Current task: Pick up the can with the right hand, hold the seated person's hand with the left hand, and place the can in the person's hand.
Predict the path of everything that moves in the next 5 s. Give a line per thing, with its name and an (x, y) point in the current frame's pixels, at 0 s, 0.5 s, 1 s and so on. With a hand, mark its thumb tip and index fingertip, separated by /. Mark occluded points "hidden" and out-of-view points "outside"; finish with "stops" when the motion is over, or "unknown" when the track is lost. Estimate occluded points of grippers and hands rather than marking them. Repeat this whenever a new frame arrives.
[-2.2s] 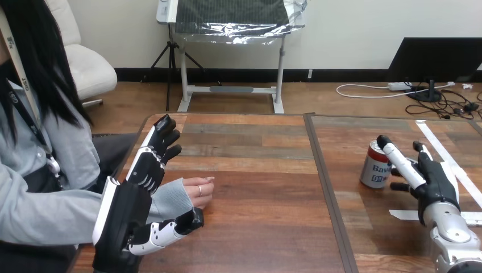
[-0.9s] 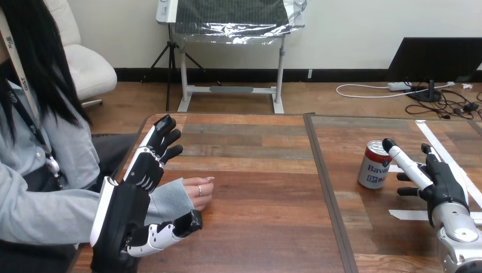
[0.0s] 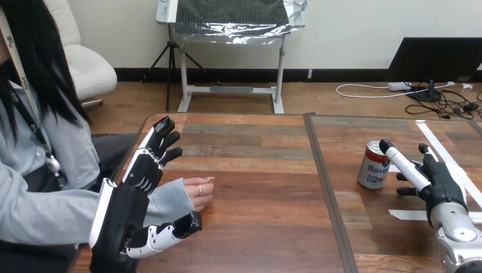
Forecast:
right robot hand: (383, 144)/(423, 148) (383, 143)/(422, 147) (383, 142)/(422, 146) (383, 141)/(422, 145) (383, 138)/(421, 141) (383, 135)/(420, 137) (381, 132)/(419, 133) (381, 128)/(419, 129) stops

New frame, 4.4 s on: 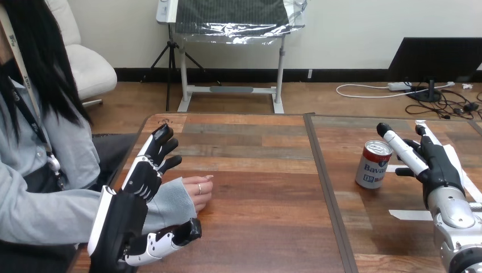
red and white Bavaria can: (373, 164) (373, 164) (373, 164) (373, 164) (373, 164) (372, 164) (371, 164) (364, 166) (363, 166) (361, 168) (358, 169)
right robot hand: (380, 127)/(419, 128) (379, 126)/(417, 127) (378, 125)/(416, 126) (377, 124)/(415, 126) (376, 124)/(414, 125) (374, 124)/(412, 125) (371, 125)/(409, 125) (369, 125)/(408, 125) (369, 126)/(407, 125) stops

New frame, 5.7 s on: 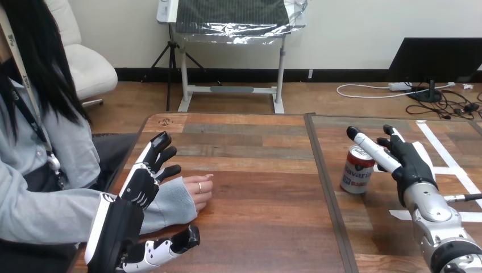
red and white Bavaria can: (358, 169) (358, 169) (354, 170) (352, 172) (349, 176) (359, 193) (362, 203) (362, 203) (362, 203) (364, 203) (366, 204)
right robot hand: (351, 131)/(387, 128) (351, 129)/(387, 127) (351, 129)/(387, 127) (350, 130)/(387, 127) (349, 131)/(387, 127) (343, 135)/(380, 130) (337, 141)/(374, 133) (334, 149)/(371, 139) (337, 148)/(374, 140) (341, 147)/(377, 140) (347, 143)/(380, 140)

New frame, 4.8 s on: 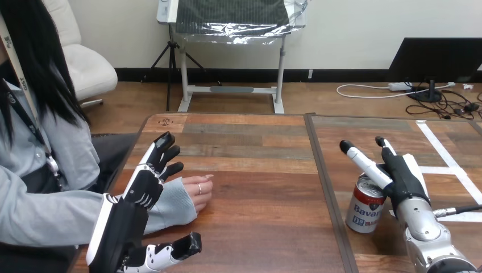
left robot hand: (197, 240)/(169, 135) (197, 241)/(169, 136) (198, 241)/(172, 136) (200, 240)/(173, 135) (202, 239)/(175, 135) (205, 238)/(177, 134) stops
right robot hand: (344, 145)/(380, 140) (350, 141)/(381, 140) (354, 140)/(381, 140) (357, 138)/(383, 140) (360, 137)/(385, 139) (374, 128)/(399, 128) (395, 114)/(419, 112) (413, 101)/(432, 96) (432, 89)/(446, 81) (441, 80)/(456, 67) (458, 78)/(465, 61)

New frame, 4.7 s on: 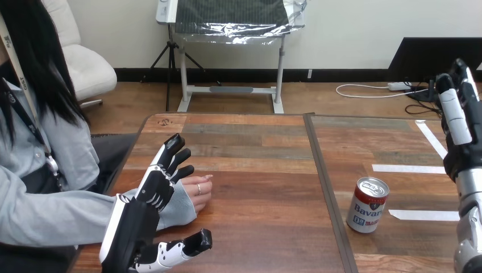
left robot hand: (207, 237)/(178, 136) (206, 235)/(178, 136) (208, 232)/(179, 131) (208, 230)/(181, 127) (208, 229)/(181, 128) (208, 227)/(181, 130) (210, 226)/(182, 128) (207, 224)/(179, 127) (209, 224)/(180, 126) stops
right robot hand: (442, 78)/(459, 62) (468, 78)/(469, 60) (480, 106)/(450, 79) (481, 112)/(445, 69) (481, 100)/(436, 49) (476, 79)/(405, 36) (450, 77)/(368, 39) (435, 82)/(352, 48) (436, 89)/(357, 55) (464, 98)/(387, 57) (481, 101)/(430, 49)

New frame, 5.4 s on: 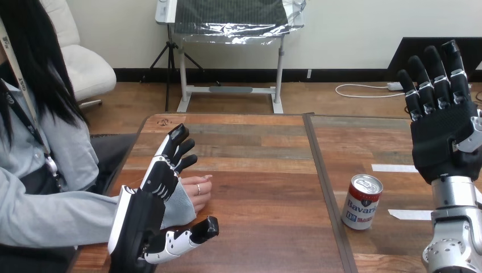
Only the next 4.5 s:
right robot hand: (481, 104)/(450, 44) (481, 90)/(465, 35) (455, 99)/(456, 56) (435, 113)/(444, 82) (420, 131)/(432, 111) (413, 139)/(426, 123) (405, 148)/(418, 130) (396, 161)/(408, 145) (388, 171)/(400, 156) (385, 174)/(396, 159)

